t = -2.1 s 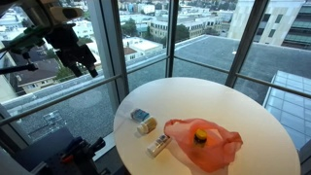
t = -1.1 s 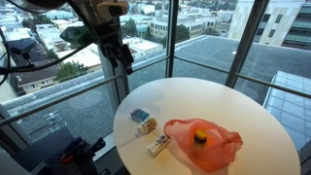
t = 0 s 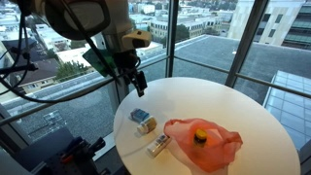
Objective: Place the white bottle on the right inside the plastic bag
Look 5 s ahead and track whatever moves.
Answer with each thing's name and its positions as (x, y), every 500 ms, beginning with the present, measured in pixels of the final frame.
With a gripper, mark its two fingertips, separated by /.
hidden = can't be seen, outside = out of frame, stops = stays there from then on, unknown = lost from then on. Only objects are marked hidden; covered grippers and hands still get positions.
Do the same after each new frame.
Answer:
white bottle: (158, 145) (158, 145) (158, 145) (158, 145) (158, 145) (158, 145) (158, 144) (155, 137) (152, 131) (151, 125) (156, 125)
gripper: (140, 96)/(128, 86) (147, 109)/(136, 97) (152, 133)/(142, 117) (159, 149)/(148, 131) (165, 153)/(153, 136) (166, 156)/(154, 141) (163, 153)/(157, 145) (157, 145)/(151, 138) (148, 136)/(143, 128) (148, 130)/(144, 121) (153, 132)/(150, 122)

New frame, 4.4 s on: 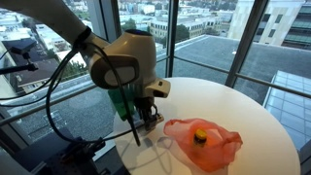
white bottle: (150, 125) (155, 124) (162, 127) (169, 128) (175, 130) (180, 129) (184, 126) (188, 126) (188, 129) (188, 133) (187, 138)
gripper: (147, 130)/(143, 122) (152, 131)/(149, 122) (158, 136)/(155, 125) (165, 139)/(162, 128) (172, 141)/(169, 130) (177, 137)/(174, 128) (181, 132)/(178, 123) (187, 132)/(183, 123) (188, 138)/(183, 129) (189, 142)/(182, 131) (191, 139)/(181, 123)

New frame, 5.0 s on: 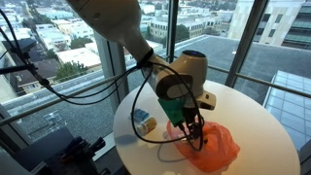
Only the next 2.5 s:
gripper: (191, 139)/(181, 123) (183, 126)/(173, 112) (174, 123)/(164, 109) (161, 118)/(151, 105) (155, 111)/(144, 99) (152, 101)/(140, 90)

